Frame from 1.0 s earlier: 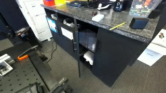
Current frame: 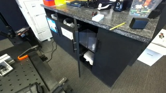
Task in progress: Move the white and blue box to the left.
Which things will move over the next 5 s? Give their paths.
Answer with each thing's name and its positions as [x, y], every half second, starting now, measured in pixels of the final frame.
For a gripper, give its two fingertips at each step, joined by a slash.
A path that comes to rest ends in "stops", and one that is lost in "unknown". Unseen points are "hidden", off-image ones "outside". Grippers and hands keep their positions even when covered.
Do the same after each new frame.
white and blue box: [98, 18] [98, 18] [98, 18] [98, 18] [97, 18] [97, 18] [94, 15] [89, 10] [83, 4] [79, 10] [80, 14]
black robot gripper: outside outside outside [87, 14]/[99, 17] [89, 15]/[100, 18] [91, 17]/[102, 19] [90, 16]/[99, 18] [85, 10]/[92, 11] [80, 3]/[85, 5] [75, 10]/[80, 11] [77, 13]/[82, 15]

